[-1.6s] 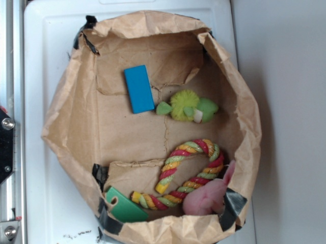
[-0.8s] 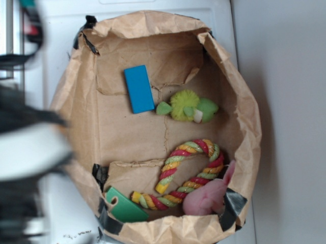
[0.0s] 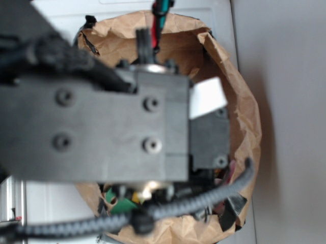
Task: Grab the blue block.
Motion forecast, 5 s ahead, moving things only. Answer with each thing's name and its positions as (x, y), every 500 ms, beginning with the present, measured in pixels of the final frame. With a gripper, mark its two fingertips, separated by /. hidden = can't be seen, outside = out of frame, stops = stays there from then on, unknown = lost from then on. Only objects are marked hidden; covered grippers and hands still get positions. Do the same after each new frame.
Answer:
black robot gripper: (115, 140)/(166, 140) (124, 127)/(171, 132) (134, 114)/(177, 124) (139, 108)/(180, 118) (141, 105)/(182, 114) (142, 104)/(181, 111) (139, 100)/(177, 104) (130, 96)/(167, 95) (130, 96)/(166, 94) (127, 98)/(162, 95) (125, 99)/(159, 95)

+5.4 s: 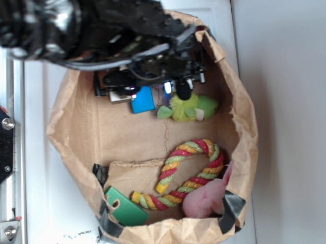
blue block: (139, 89) (139, 89) (139, 89) (139, 89) (139, 89) (139, 89) (139, 89) (141, 89) (151, 90) (159, 91) (159, 94)
black robot gripper: (132, 92)/(167, 88) (144, 88)/(177, 83) (127, 92)/(160, 88) (125, 91)/(158, 87) (124, 91)/(156, 86) (124, 90)/(155, 85) (124, 89)/(155, 85) (126, 89)/(158, 84) (140, 84)/(170, 81) (148, 82)/(173, 79) (149, 82)/(174, 82)

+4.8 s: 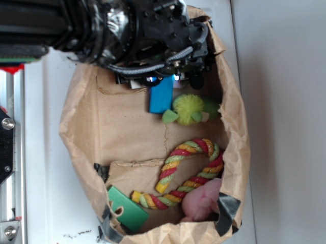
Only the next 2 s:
blue block: (161, 90) (154, 98) (145, 99) (135, 100) (129, 101)
black robot gripper: (150, 81)/(175, 78) (145, 83)/(172, 87) (132, 81)/(167, 95) (120, 80)/(161, 103) (112, 79)/(158, 108)

